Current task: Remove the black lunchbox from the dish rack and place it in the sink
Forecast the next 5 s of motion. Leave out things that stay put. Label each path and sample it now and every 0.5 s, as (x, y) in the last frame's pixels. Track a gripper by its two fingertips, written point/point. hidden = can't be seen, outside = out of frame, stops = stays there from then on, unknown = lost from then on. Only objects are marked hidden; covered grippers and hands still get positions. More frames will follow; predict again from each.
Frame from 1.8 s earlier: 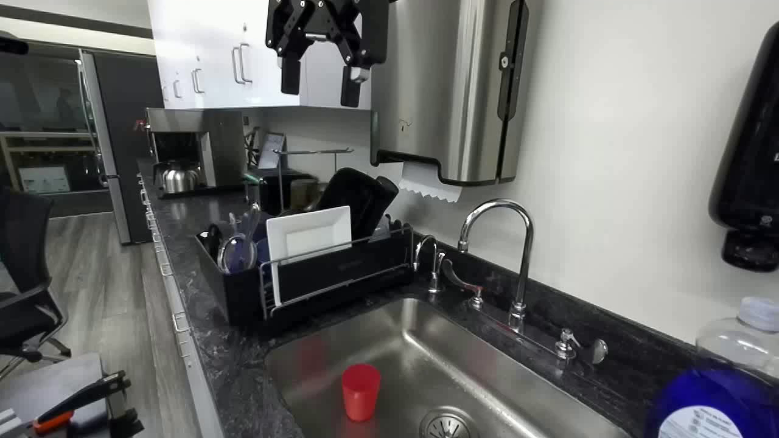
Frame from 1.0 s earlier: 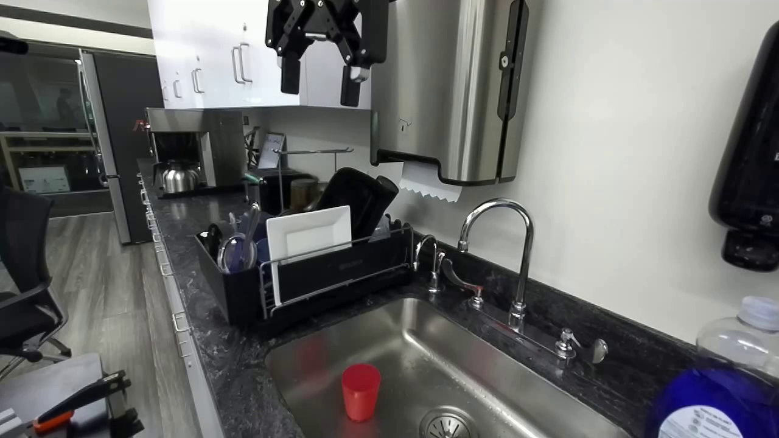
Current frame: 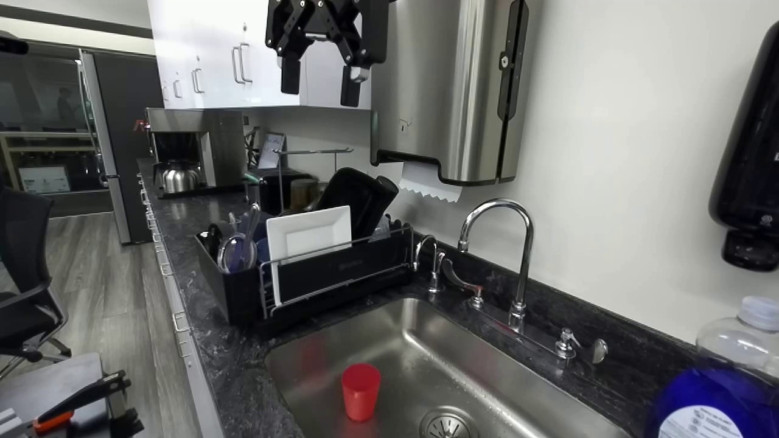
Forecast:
gripper: (347, 105)/(292, 94) (339, 115)/(288, 98) (336, 142)/(290, 116) (345, 169)/(305, 137) (353, 180)/(319, 146) (353, 198)/(324, 162) (359, 195)/(330, 161) (364, 185)/(336, 152) (359, 191)/(331, 160) (356, 197)/(326, 167) (347, 194)/(316, 167)

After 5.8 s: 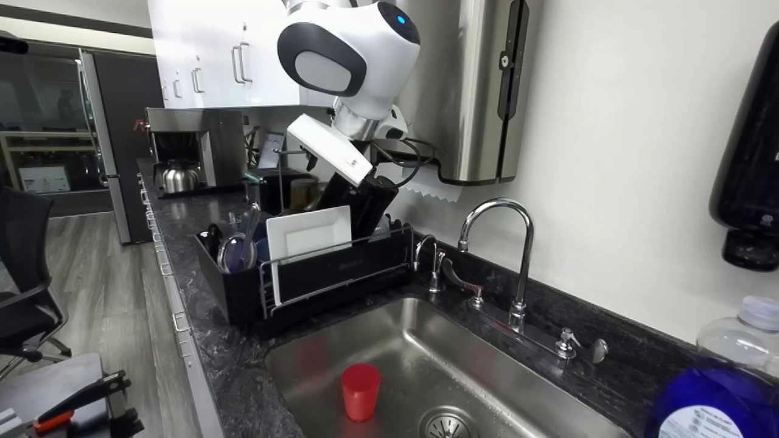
black lunchbox: (349, 209) (349, 209) (349, 209) (349, 209) (348, 209) (348, 209) (345, 208) (343, 207) (340, 203) (336, 196) (333, 189)
gripper: (345, 196)/(312, 171) (347, 212)/(311, 192) (353, 198)/(314, 184) (345, 187)/(305, 174) (340, 187)/(301, 175) (339, 191)/(300, 178) (333, 194)/(305, 186) (324, 195)/(316, 192) (320, 191)/(318, 190) (316, 173)/(313, 172) (313, 165)/(311, 164)

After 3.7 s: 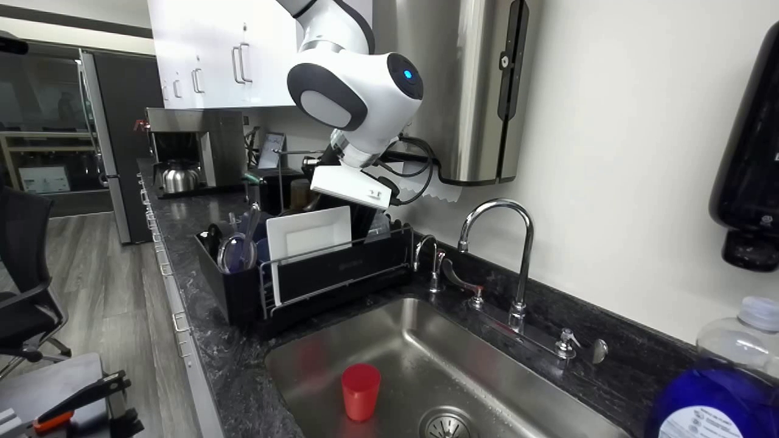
black lunchbox: (342, 207) (338, 200) (335, 193) (331, 185) (326, 170) (321, 156) (322, 151) (336, 153) (345, 158) (345, 177) (340, 205)
gripper: (322, 194)/(318, 193) (318, 183)/(316, 182) (315, 168)/(312, 167) (311, 159)/(309, 158) (302, 139)/(299, 139) (296, 132)/(293, 131) (294, 125)/(290, 124) (316, 123)/(313, 123) (326, 125)/(322, 123) (335, 136)/(332, 135) (334, 155)/(331, 153)

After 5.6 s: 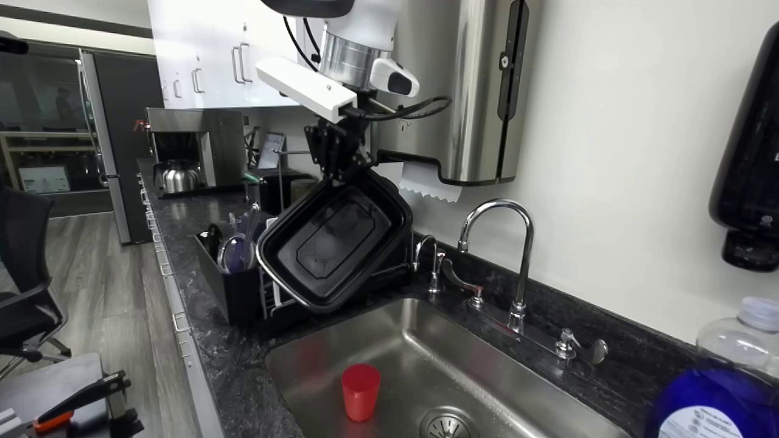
black lunchbox: (335, 238) (351, 273) (367, 308) (384, 341) (407, 366) (432, 401) (458, 419) (480, 428) (489, 433) stops
gripper: (330, 195)/(328, 193) (338, 231)/(336, 229) (361, 257)/(359, 256) (378, 286)/(375, 284) (397, 306)/(394, 304) (421, 343)/(418, 340) (443, 364)/(440, 361) (463, 371)/(460, 368) stops

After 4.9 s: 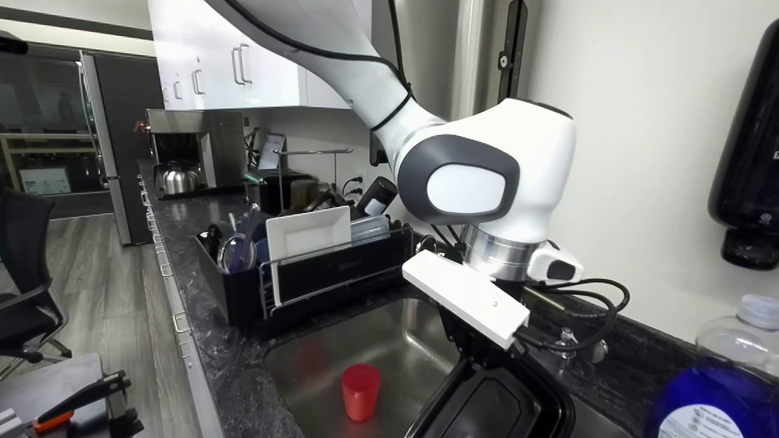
gripper: (467, 376)/(463, 373) (464, 376)/(460, 373) (449, 394)/(445, 391) (444, 405)/(441, 403) (449, 410)/(445, 409) (451, 425)/(447, 424) (452, 434)/(448, 432) outside outside outside outside

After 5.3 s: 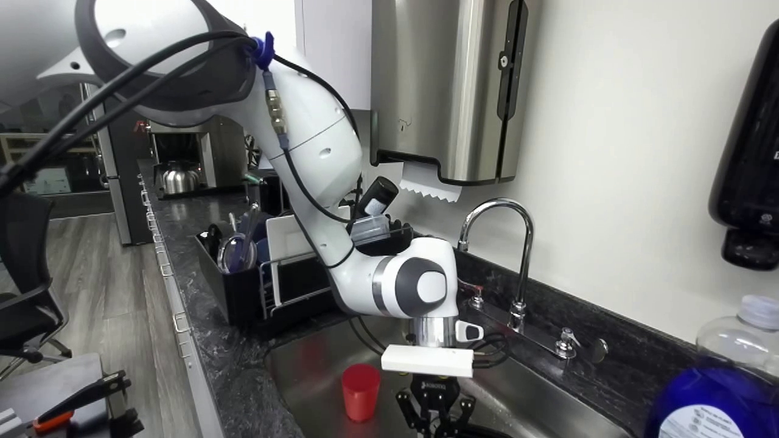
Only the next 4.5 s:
gripper: outside outside (480, 407)/(430, 395) (458, 402)/(411, 381) (438, 370)/(395, 348) (427, 345)/(384, 324) (423, 324)/(380, 304) (406, 313)/(364, 292) (405, 313)/(363, 292) unknown

